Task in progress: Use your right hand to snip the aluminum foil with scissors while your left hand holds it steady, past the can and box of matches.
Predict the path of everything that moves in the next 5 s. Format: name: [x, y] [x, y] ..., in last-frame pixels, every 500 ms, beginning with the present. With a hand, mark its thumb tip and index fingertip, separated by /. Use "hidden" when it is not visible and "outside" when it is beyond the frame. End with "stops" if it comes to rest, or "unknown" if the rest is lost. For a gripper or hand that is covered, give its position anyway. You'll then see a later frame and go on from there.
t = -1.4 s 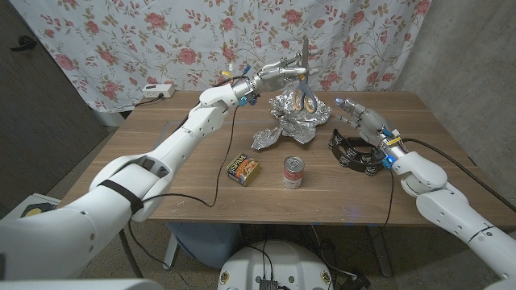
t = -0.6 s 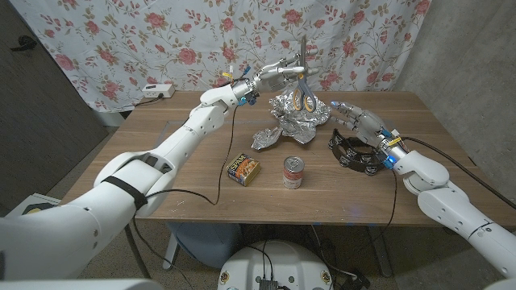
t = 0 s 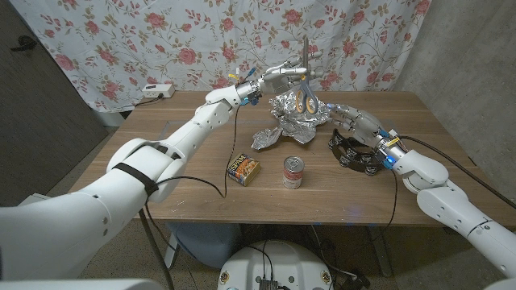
grey and yellow scissors: [306, 83] [307, 84] [308, 85] [309, 85] [311, 86] [313, 87] [314, 89] [314, 89] [317, 90] stops
left robot hand: [306, 71]/[321, 53] [307, 71]/[322, 54] [308, 72]/[324, 55] [309, 72]/[325, 56] [311, 73]/[328, 57] [313, 75]/[330, 59] [315, 76]/[332, 60] [315, 77]/[333, 60] [317, 77]/[335, 62] stops
right robot hand: [331, 121]/[327, 106] [329, 121]/[325, 106] [327, 121]/[323, 106] [326, 122]/[321, 106] [324, 121]/[319, 106] [321, 121]/[318, 107] [318, 122]/[315, 107] [317, 122]/[314, 107] [314, 122]/[311, 108] [310, 124]/[308, 109] [307, 125]/[305, 109]

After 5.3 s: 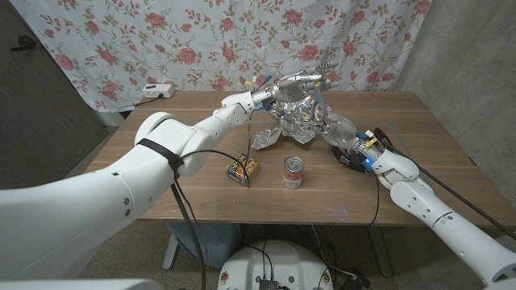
left robot hand: [321, 77]/[337, 64] [322, 79]/[337, 66] [323, 80]/[337, 68] [323, 81]/[337, 69] [321, 80]/[334, 67] [319, 80]/[332, 65] [319, 82]/[333, 67] [320, 84]/[334, 68] [321, 86]/[335, 70] [321, 87]/[335, 72] [321, 89]/[335, 74]
right robot hand: [305, 125]/[303, 109] [303, 125]/[301, 110] [301, 126]/[300, 110] [300, 126]/[298, 111] [299, 127]/[298, 112] [299, 127]/[298, 113] [299, 127]/[298, 114] [299, 127]/[298, 116] [298, 127]/[297, 117] stops

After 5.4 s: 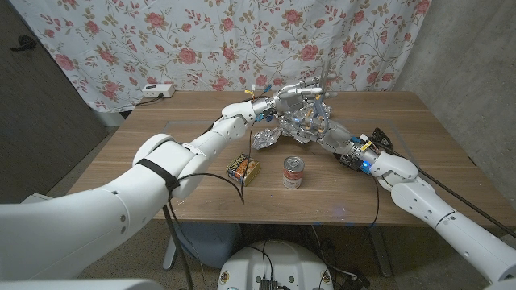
left robot hand: [322, 90]/[335, 76] [322, 91]/[335, 76] [321, 91]/[335, 77] [320, 90]/[333, 77] [320, 91]/[333, 77] [319, 92]/[332, 78] [318, 92]/[331, 79] [316, 94]/[329, 80] stops
right robot hand: [299, 126]/[293, 120] [301, 123]/[291, 122] [304, 120]/[291, 124] [307, 117]/[292, 125] [309, 114]/[297, 122] [311, 114]/[300, 124] [312, 114]/[301, 125] stops

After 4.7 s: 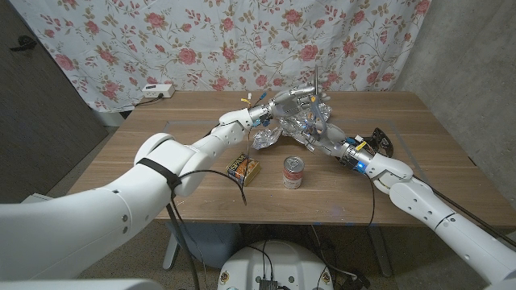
grey and yellow scissors: [318, 106] [318, 105] [320, 103] [323, 104] [326, 105] [328, 106] stops
left robot hand: [314, 89]/[326, 82] [312, 88]/[324, 79] [307, 84]/[321, 74] [303, 83]/[316, 73] [299, 83]/[312, 73] [293, 84]/[305, 74] [282, 87]/[292, 79] [276, 88]/[286, 81] [270, 89]/[280, 83] [265, 90]/[275, 85] [264, 91]/[275, 85]
right robot hand: [314, 116]/[303, 126] [315, 115]/[304, 126] [318, 115]/[307, 124] [321, 114]/[310, 123] [323, 115]/[311, 124] [325, 116]/[312, 125] [327, 118]/[314, 127] [327, 119]/[313, 129] stops

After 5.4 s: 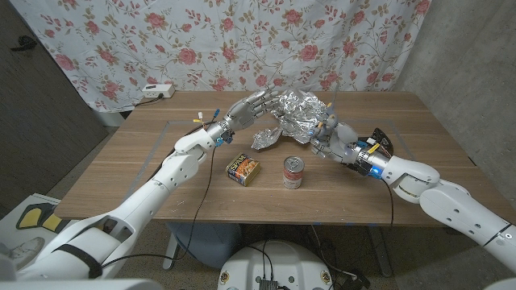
grey and yellow scissors: [331, 113] [330, 115] [327, 118] [327, 117] [325, 117] [323, 118] [322, 119] [320, 119] stops
left robot hand: [264, 92]/[274, 85] [264, 93]/[273, 86] [263, 93]/[272, 87] [262, 93]/[271, 87] [260, 94]/[270, 88] [258, 95]/[268, 89] [254, 95]/[265, 90] [252, 96]/[261, 92] [250, 98]/[259, 94] [248, 100]/[258, 96] [248, 104]/[256, 97]
right robot hand: [331, 115]/[311, 132] [335, 111]/[310, 133] [339, 106]/[310, 135] [339, 103]/[308, 136] [338, 103]/[306, 138] [336, 103]/[305, 139] [335, 103]/[304, 141] [334, 104]/[302, 143] stops

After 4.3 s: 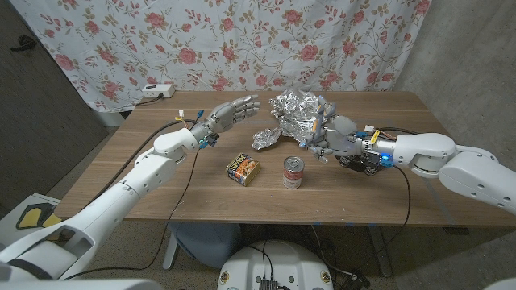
left robot hand: [248, 99]/[258, 96] [248, 103]/[257, 96] [248, 106]/[256, 97] [250, 110]/[256, 98] [257, 113]/[262, 100] [264, 117]/[268, 102] [271, 120]/[273, 104] [273, 123]/[277, 107] [276, 125]/[281, 109] [278, 127]/[283, 113] [279, 129]/[283, 119]

